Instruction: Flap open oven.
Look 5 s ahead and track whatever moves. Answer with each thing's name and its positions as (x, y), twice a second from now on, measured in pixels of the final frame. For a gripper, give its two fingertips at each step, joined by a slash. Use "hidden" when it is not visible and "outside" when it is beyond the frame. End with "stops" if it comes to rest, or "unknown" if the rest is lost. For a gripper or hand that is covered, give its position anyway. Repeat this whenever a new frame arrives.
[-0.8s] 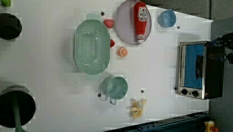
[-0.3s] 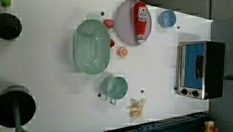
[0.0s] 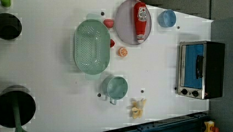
blue oven door with black handle: (193, 66) (193, 66) (193, 66) (193, 66) (193, 66) (193, 66) (193, 66) (193, 66) (192, 66) (188, 66) (180, 66)
black robot gripper: outside (218, 83)/(219, 81) (211, 81)/(211, 78) (208, 72)/(208, 70) (202, 72)/(202, 70) (199, 69)/(199, 67) (198, 67)/(199, 65) (198, 67)/(198, 65) (197, 67)/(197, 66) (188, 67)/(189, 65) (175, 66)/(175, 64)

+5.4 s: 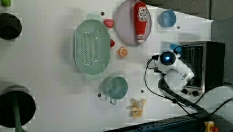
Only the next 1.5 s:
black robot gripper: (167, 66)/(167, 65) (165, 64)/(165, 60) (168, 55)/(166, 50) (176, 47)/(174, 43)

